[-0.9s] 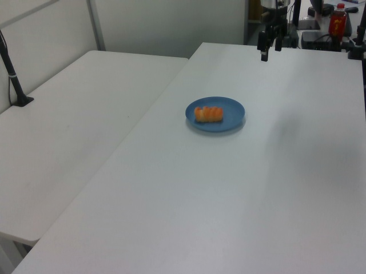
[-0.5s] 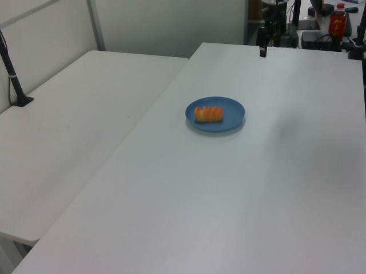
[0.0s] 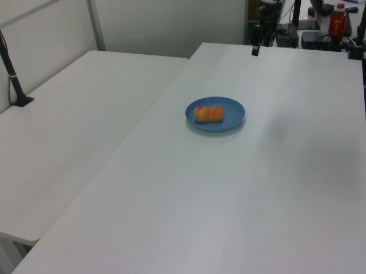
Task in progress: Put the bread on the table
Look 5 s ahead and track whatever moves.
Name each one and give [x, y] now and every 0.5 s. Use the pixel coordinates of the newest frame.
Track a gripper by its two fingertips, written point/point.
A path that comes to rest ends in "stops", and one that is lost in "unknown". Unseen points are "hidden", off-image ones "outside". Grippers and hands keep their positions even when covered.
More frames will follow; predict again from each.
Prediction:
orange bread roll: [209, 114] [209, 114] [209, 114] [209, 114] [209, 114] [209, 114] [207, 113] [205, 103] [214, 77] [234, 65] [258, 69]
gripper: [265, 47]/[255, 56] [246, 61]/[238, 71] [225, 81]/[219, 92] [217, 98]/[212, 111] [214, 103]/[209, 116] [211, 111]/[209, 118] [209, 114]/[208, 116] [206, 103]/[205, 105] [214, 76]/[214, 78] [233, 59]/[232, 60] [258, 68]/[257, 69]

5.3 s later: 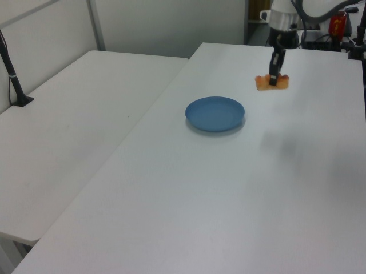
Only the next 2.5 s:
orange bread roll: [272, 82] [285, 108] [288, 123] [288, 128] stops
gripper: [272, 83]/[272, 84] [289, 109]/[289, 111] [288, 121]/[288, 123] [289, 128]/[288, 131] [292, 123]/[288, 134] [294, 118]/[287, 134]

